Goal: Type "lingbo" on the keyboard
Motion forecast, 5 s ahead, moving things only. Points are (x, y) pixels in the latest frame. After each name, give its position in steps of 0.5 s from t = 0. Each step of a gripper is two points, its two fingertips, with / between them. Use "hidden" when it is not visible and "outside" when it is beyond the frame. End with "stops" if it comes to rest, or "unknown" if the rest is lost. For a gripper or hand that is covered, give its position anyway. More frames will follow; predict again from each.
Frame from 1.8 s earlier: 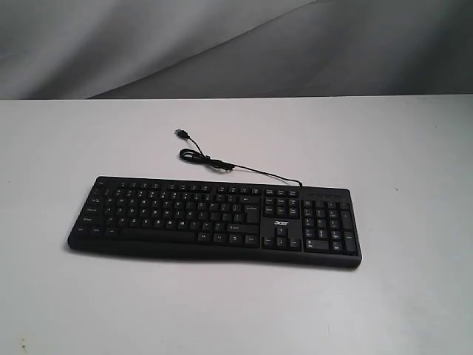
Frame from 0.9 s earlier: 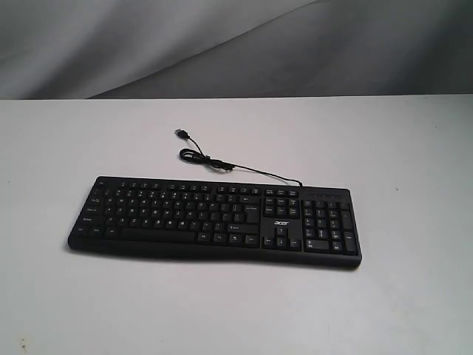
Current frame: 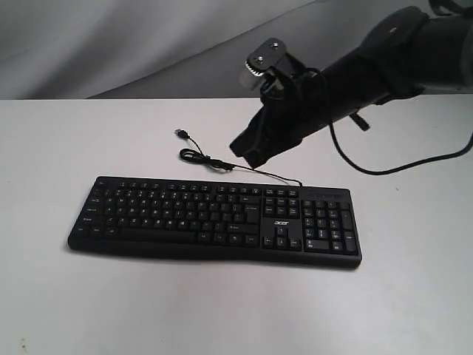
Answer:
robot's right gripper: (239, 150)/(239, 150) (194, 191)/(194, 191) (200, 201)/(200, 201) (196, 210)/(196, 210) (196, 214)/(196, 214) (196, 213)/(196, 213) (176, 199)/(176, 199) (181, 202)/(181, 202) (184, 203)/(184, 203) stops

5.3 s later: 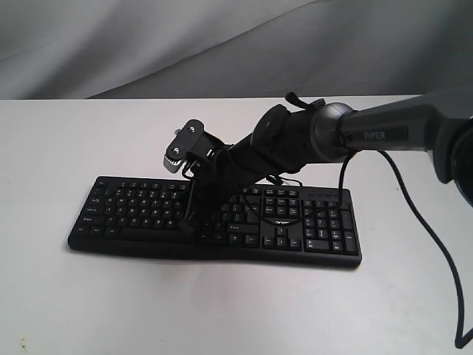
robot's right gripper: (184, 204)/(184, 204) (162, 216)/(162, 216) (161, 220)/(161, 220) (164, 223)/(164, 223) (162, 216)/(162, 216) (149, 211)/(149, 211) (150, 211)/(150, 211) (151, 213)/(151, 213) (152, 216)/(152, 216) (154, 220)/(154, 220) (155, 220)/(155, 220)

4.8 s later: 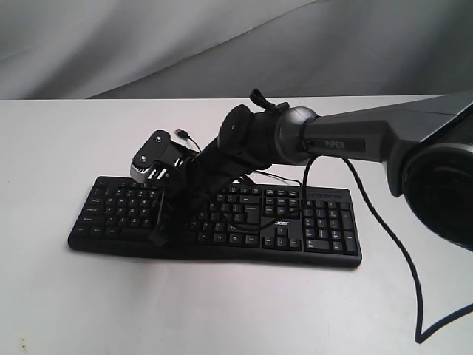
robot's right gripper: (154, 223)/(154, 223) (171, 195)/(171, 195) (198, 200)/(198, 200) (198, 202)/(198, 202) (199, 202)/(199, 202) (199, 204)/(199, 204) (202, 140)/(202, 140) (314, 12)/(314, 12) outside outside outside

